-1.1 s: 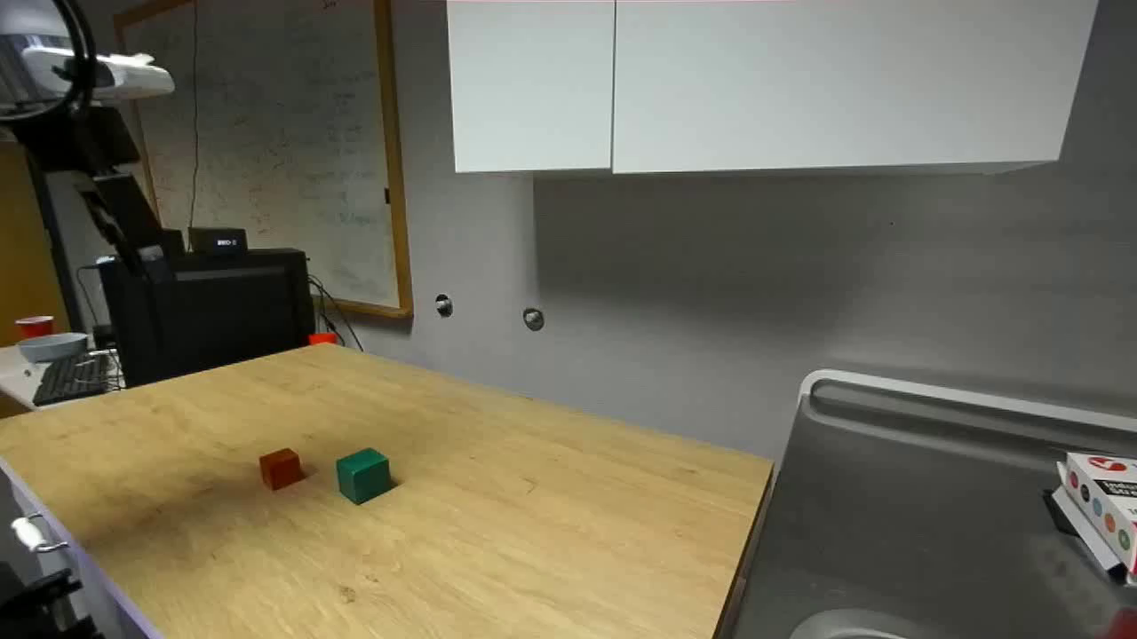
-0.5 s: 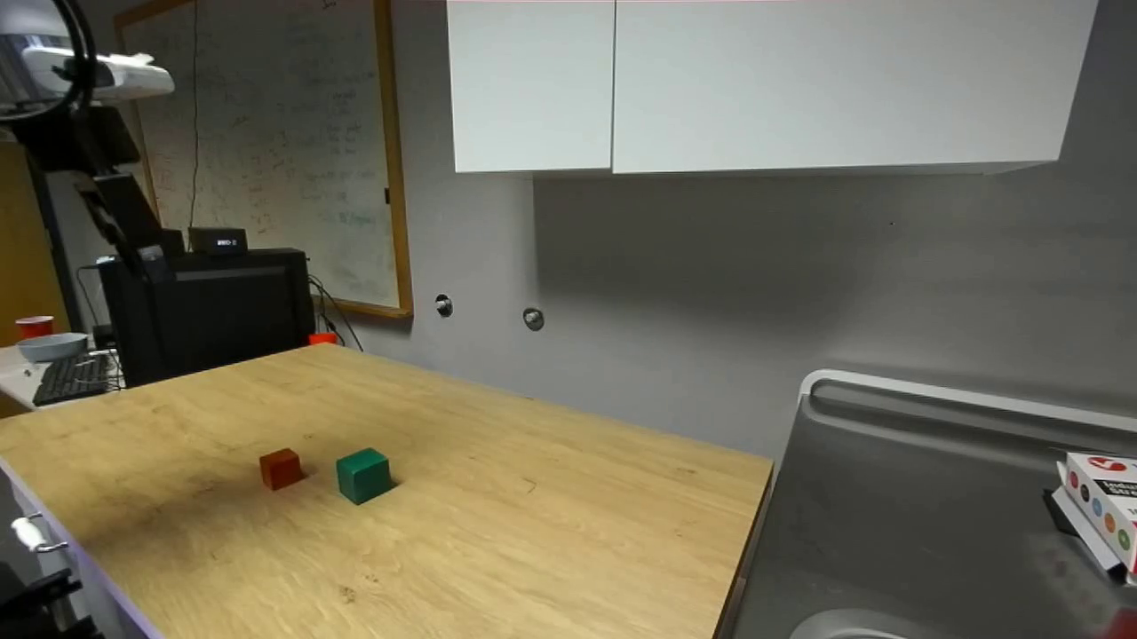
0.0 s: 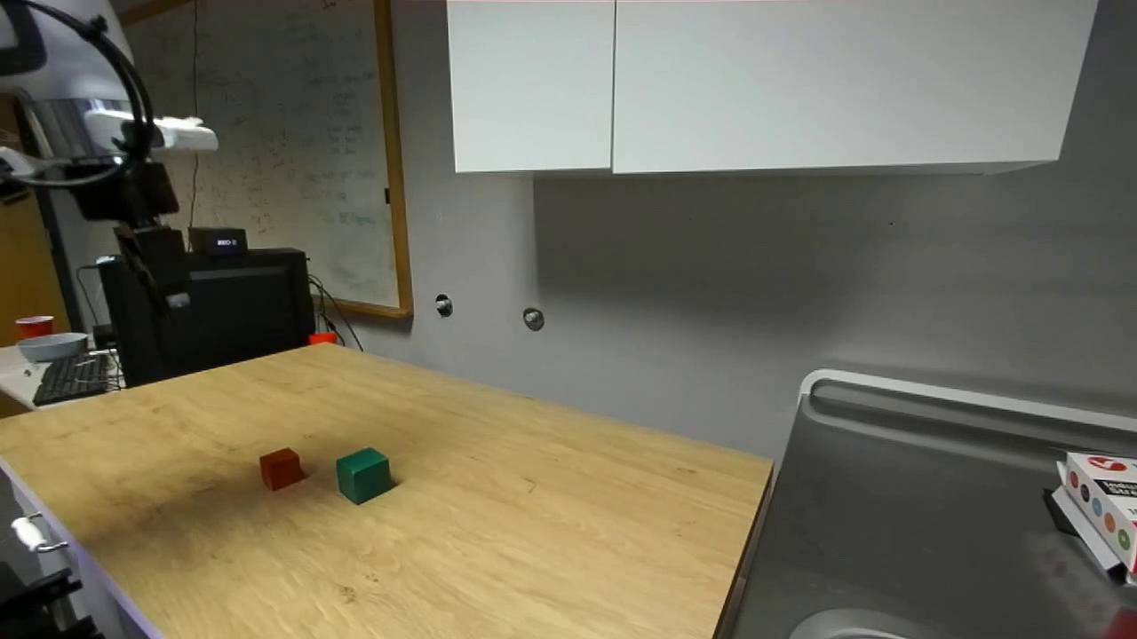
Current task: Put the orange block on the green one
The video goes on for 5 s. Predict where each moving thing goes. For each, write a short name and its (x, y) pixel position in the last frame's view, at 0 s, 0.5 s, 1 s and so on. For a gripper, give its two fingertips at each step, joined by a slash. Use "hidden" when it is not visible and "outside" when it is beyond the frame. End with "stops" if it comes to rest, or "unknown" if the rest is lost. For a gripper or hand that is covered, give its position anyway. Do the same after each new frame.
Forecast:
orange block: (281, 469) (281, 469) (281, 469) (281, 469) (281, 469) (280, 469) (279, 470) (279, 470) (284, 467) (310, 447) (336, 428)
gripper: (187, 331)/(169, 320) (246, 426)/(227, 404) (286, 463)/(265, 439) (307, 489)/(288, 465) (310, 481)/(303, 472) (310, 477)/(302, 467) (298, 490)/(280, 465) (285, 493)/(271, 473) (287, 483)/(278, 472) (312, 452)/(305, 440) (335, 448)/(329, 435)

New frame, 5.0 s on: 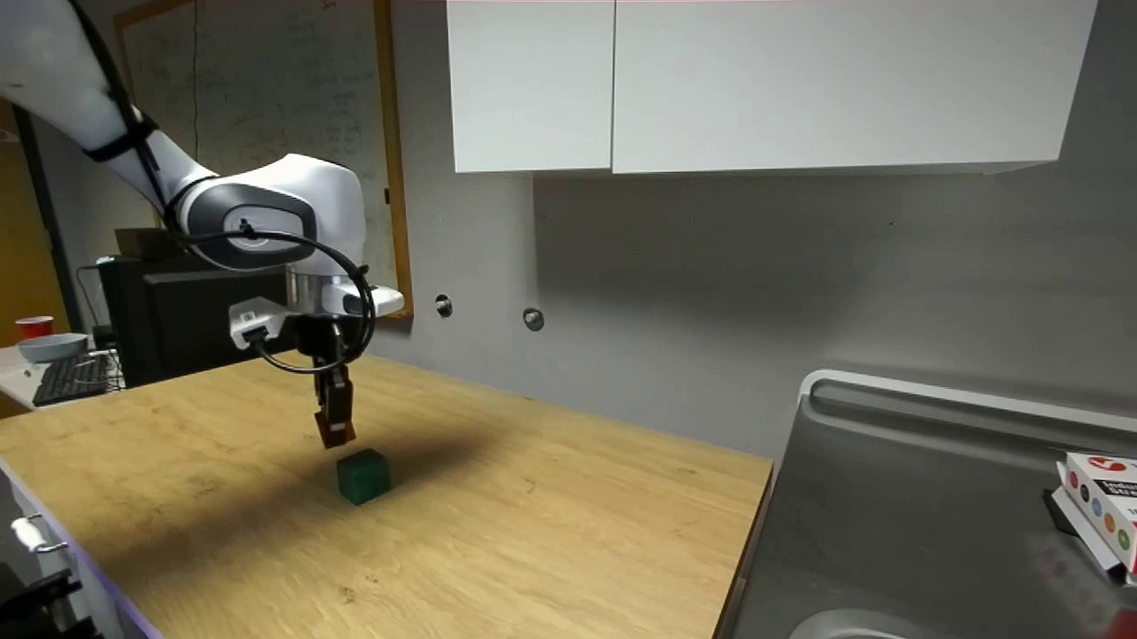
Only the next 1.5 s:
orange block: (336, 428) (344, 436) (352, 444) (357, 449)
gripper: (335, 448)/(329, 435) (342, 460)/(337, 446) (351, 466)/(346, 452) (357, 471)/(348, 447)

